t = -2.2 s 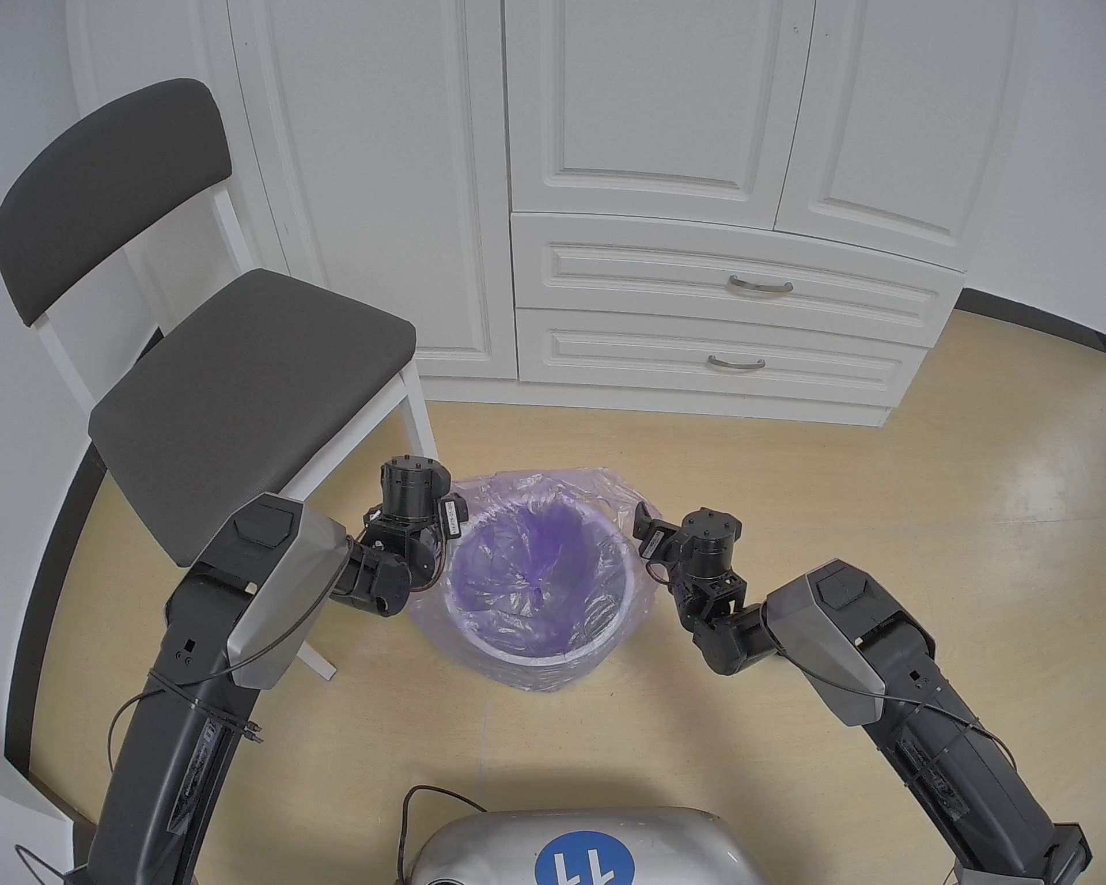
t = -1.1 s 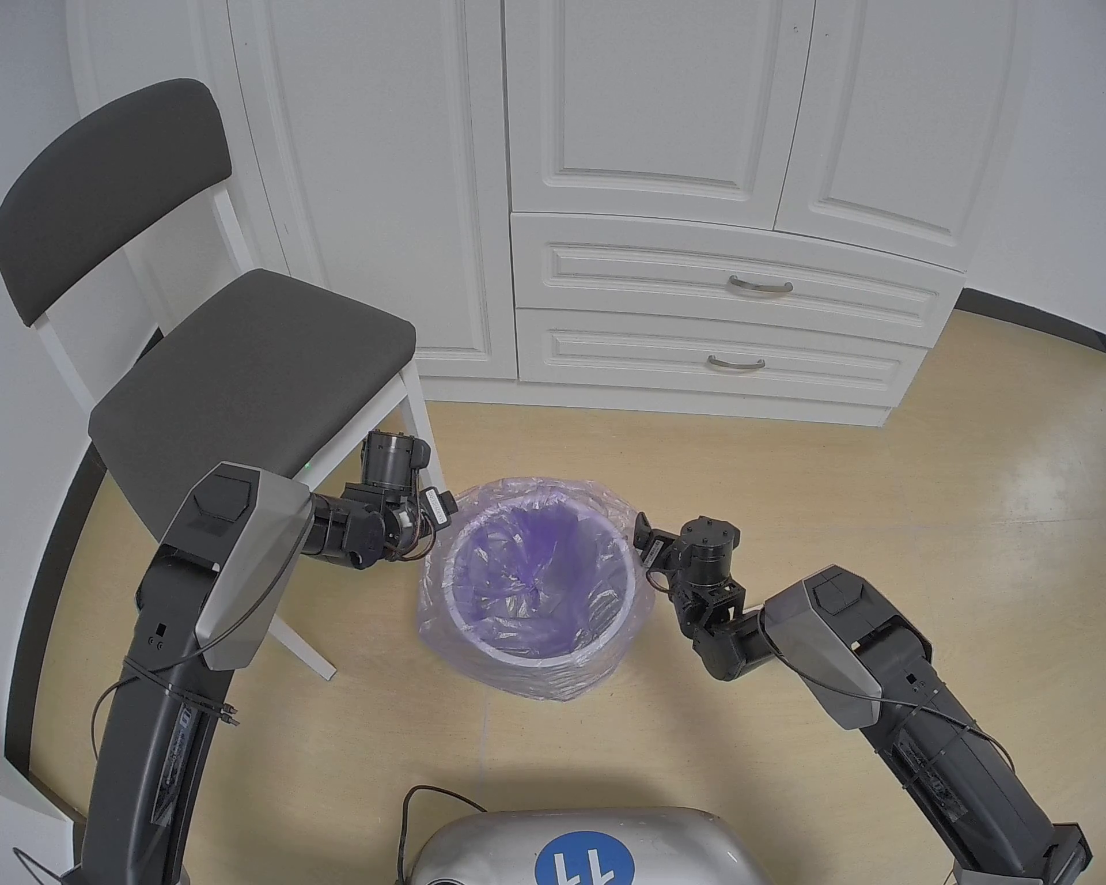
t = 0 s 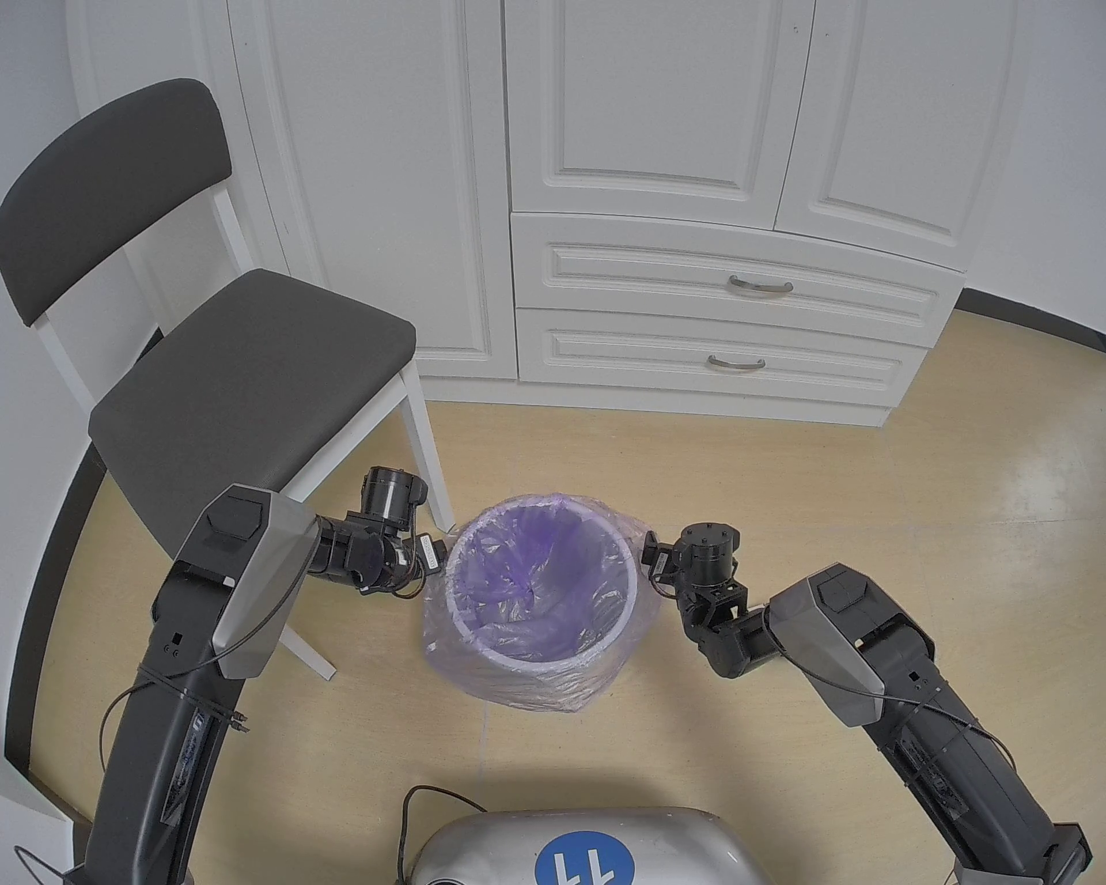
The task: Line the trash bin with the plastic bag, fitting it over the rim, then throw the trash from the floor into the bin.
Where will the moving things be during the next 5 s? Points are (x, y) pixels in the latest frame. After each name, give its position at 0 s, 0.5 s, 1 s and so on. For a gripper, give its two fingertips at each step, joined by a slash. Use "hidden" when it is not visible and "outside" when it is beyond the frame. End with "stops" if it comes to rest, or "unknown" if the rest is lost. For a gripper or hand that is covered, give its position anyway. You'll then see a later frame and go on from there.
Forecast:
robot's left gripper: (377, 575)/(439, 555) (369, 573)/(432, 554) (353, 554)/(421, 540) (351, 555)/(419, 564) (349, 569)/(413, 581) (359, 571)/(422, 577) (349, 586)/(411, 596) (352, 588)/(415, 600) (373, 596)/(435, 609) (381, 580)/(441, 595) (376, 590)/(436, 606)

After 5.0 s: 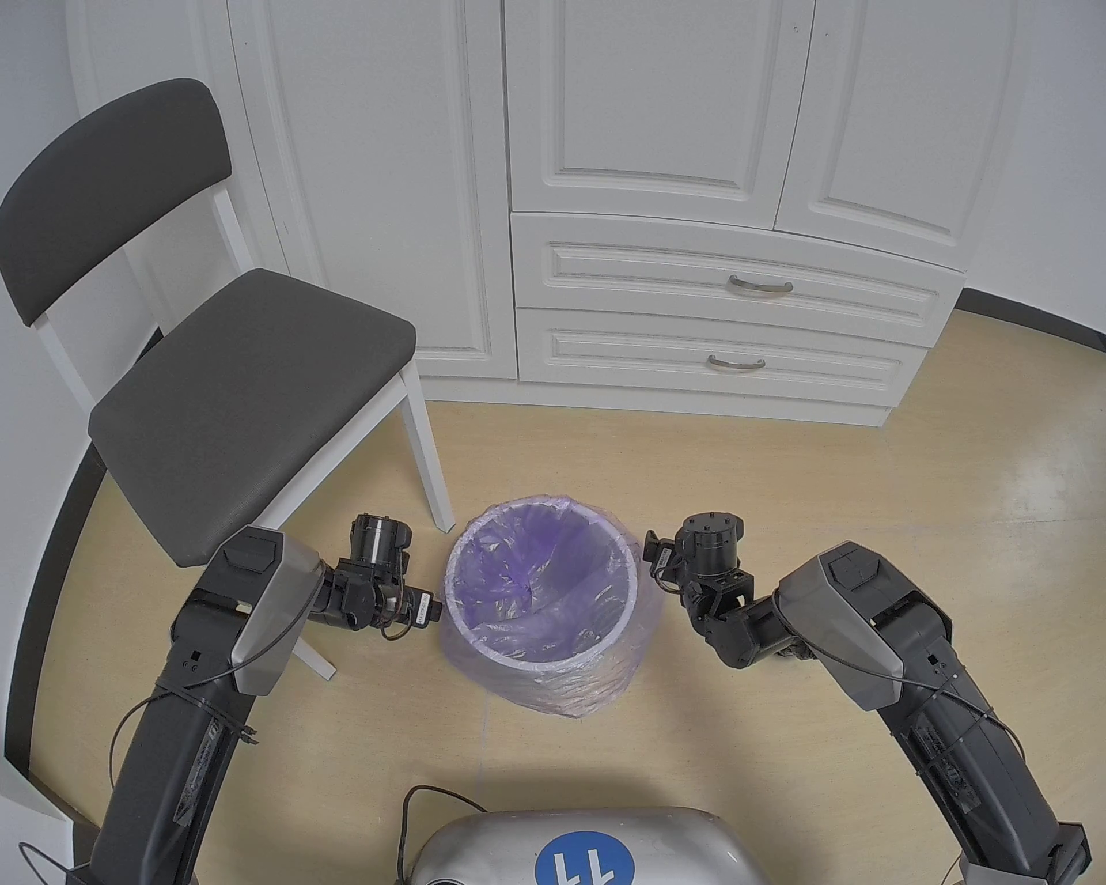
robot's right gripper: (654, 533)/(716, 549) (670, 555)/(733, 561) (684, 552)/(747, 561) (645, 523)/(720, 532) (589, 586)/(668, 583) (582, 619)/(659, 612) (630, 604)/(705, 595) (602, 603)/(679, 600) (613, 610)/(688, 607) (612, 639)/(688, 631) (596, 606)/(673, 606)

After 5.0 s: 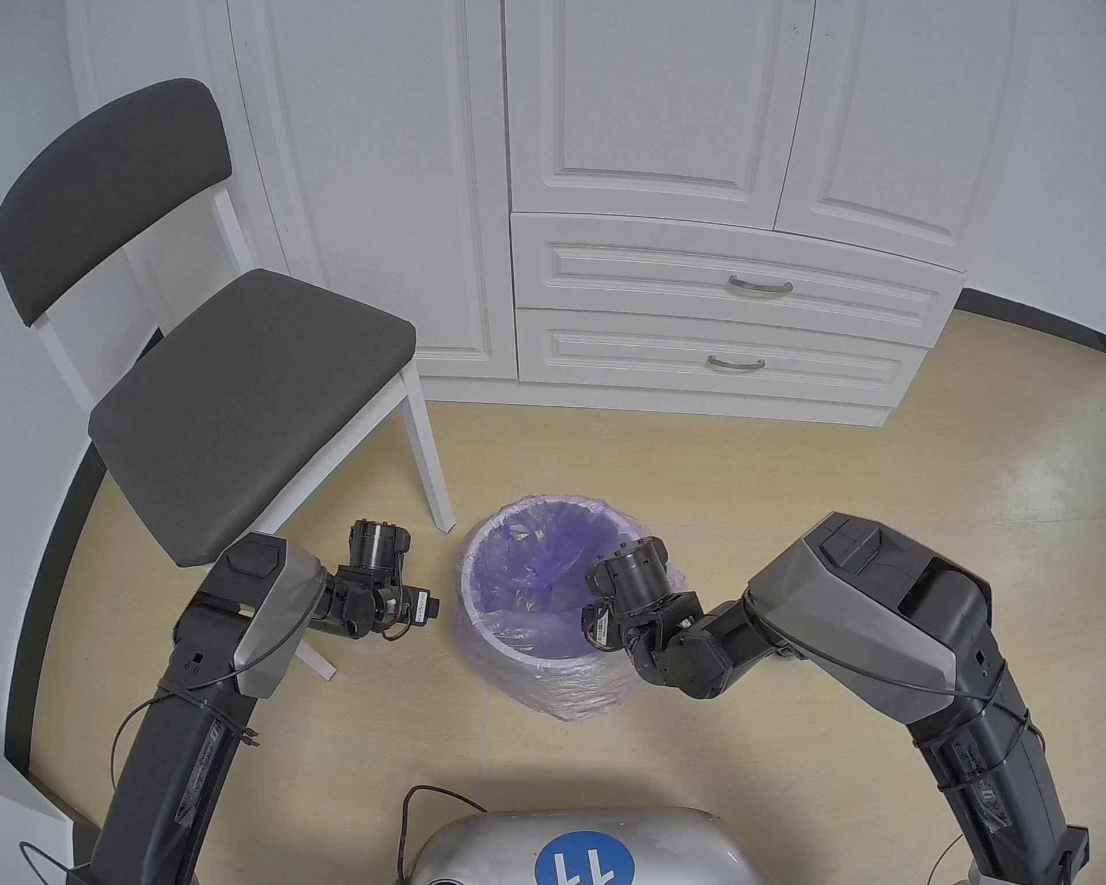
robot's left gripper: (372, 590)/(433, 601) (373, 588)/(433, 599) (373, 588)/(433, 599) (373, 588)/(433, 599) (373, 588)/(433, 599) (373, 589)/(433, 600) (373, 589)/(433, 600) (368, 588)/(428, 601) (342, 565)/(403, 593) (374, 538)/(438, 574) (412, 525)/(481, 568)
robot's right gripper: (596, 606)/(673, 606) (575, 574)/(648, 588) (576, 531)/(644, 556) (595, 571)/(667, 582) (574, 634)/(651, 634) (569, 605)/(644, 614) (602, 539)/(671, 561) (624, 557)/(697, 568) (648, 554)/(725, 542) (698, 599)/(768, 555) (716, 602)/(787, 552)

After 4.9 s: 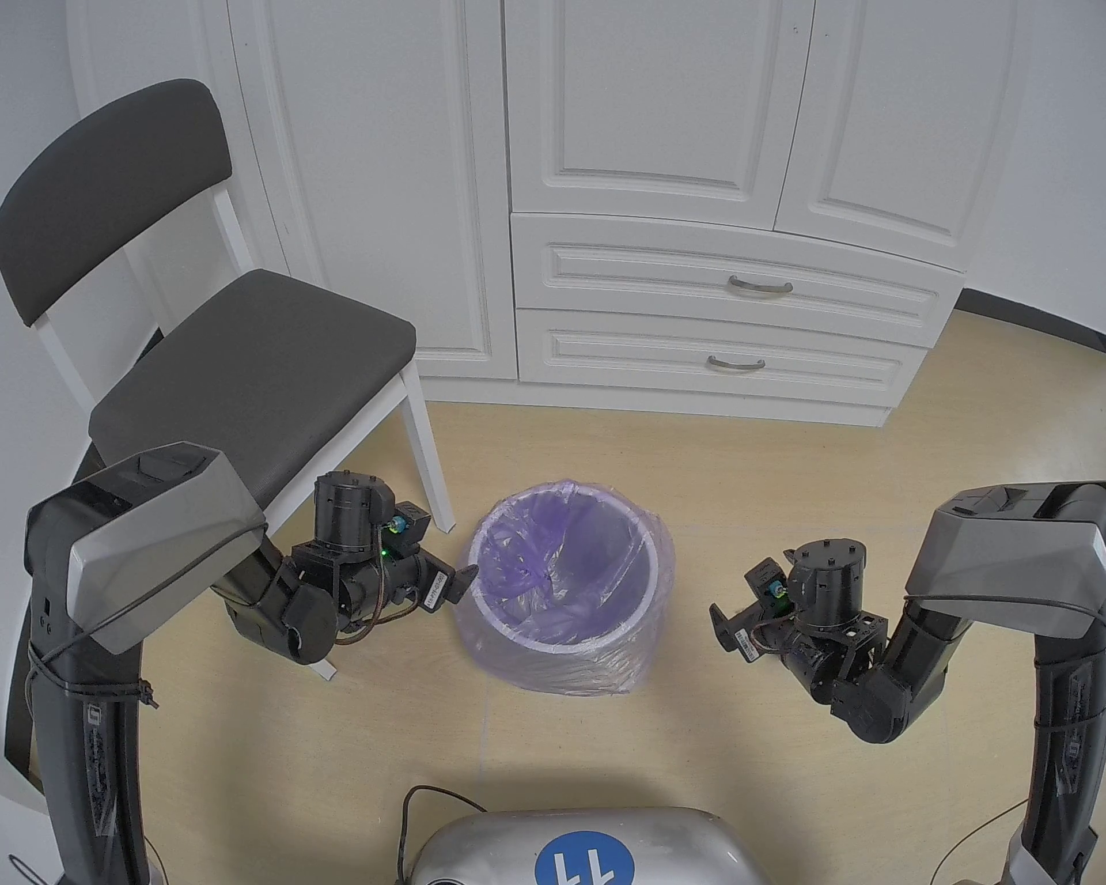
crumpled black and white wrapper: (795, 631) (795, 631) (795, 631) (795, 631) (795, 631) (795, 631) (795, 631) (796, 632) (796, 632) (796, 582) (751, 501)
robot's left gripper: (404, 524)/(471, 566) (447, 534)/(519, 565) (471, 575)/(541, 606) (464, 581)/(532, 621) (451, 553)/(524, 586) (428, 549)/(511, 572) (393, 549)/(482, 565) (355, 557)/(446, 566) (350, 549)/(443, 562) (343, 541)/(437, 552) (336, 535)/(429, 545)
robot's right gripper: (719, 605)/(787, 555) (702, 604)/(777, 556) (697, 597)/(773, 550) (697, 596)/(774, 549) (721, 571)/(801, 530) (766, 544)/(851, 519) (789, 590)/(862, 583) (780, 562)/(841, 571) (796, 626)/(846, 629) (814, 607)/(818, 607) (785, 491)/(790, 492)

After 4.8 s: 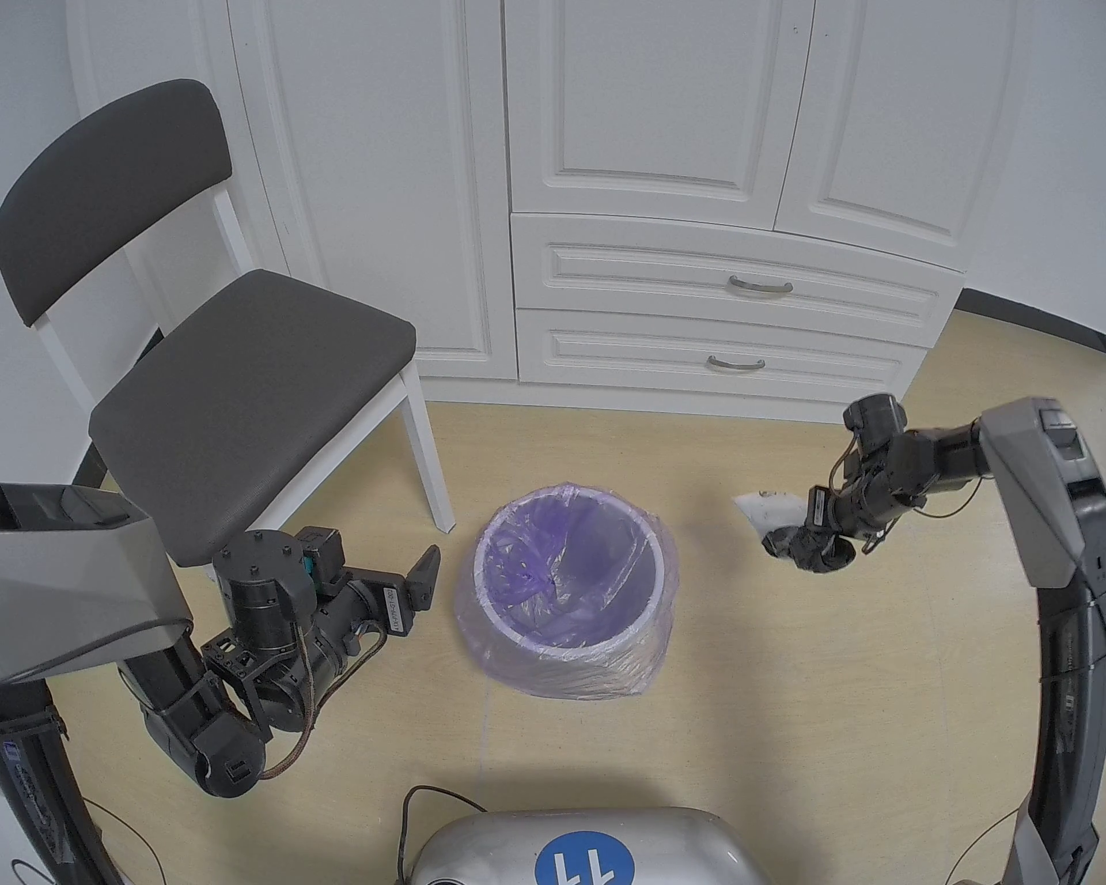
crumpled black and white wrapper: (795, 531) (662, 517) (562, 571) (566, 586) (575, 596) (573, 600) stops
robot's left gripper: (338, 539)/(431, 549) (331, 532)/(424, 543) (324, 527)/(418, 538) (324, 526)/(418, 536) (323, 526)/(417, 536) (323, 527)/(417, 537) (309, 499)/(404, 507) (211, 393)/(314, 397) (38, 405)/(121, 385) outside/(36, 529) outside/(9, 668)
robot's right gripper: (815, 531)/(819, 532) (669, 504)/(675, 505) (578, 585)/(584, 585) (594, 590)/(599, 591) (593, 600)/(603, 603) (559, 577)/(633, 595) (614, 552)/(700, 553) (841, 454)/(926, 448) outside outside outside

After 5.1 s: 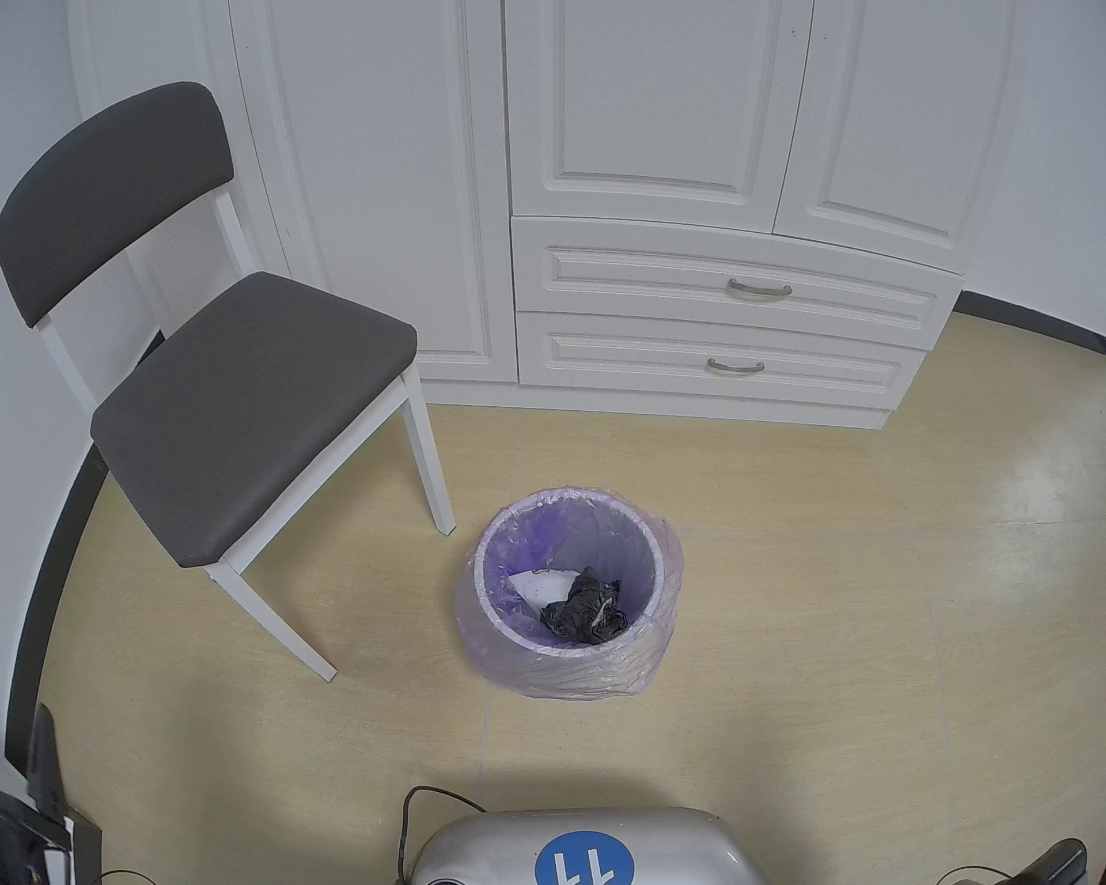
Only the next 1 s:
robot's left gripper: outside/(40, 704) (18, 735)/(86, 751) (32, 735)/(102, 761)
robot's right gripper: outside (1065, 718)/outside (1042, 741)/(1101, 701)

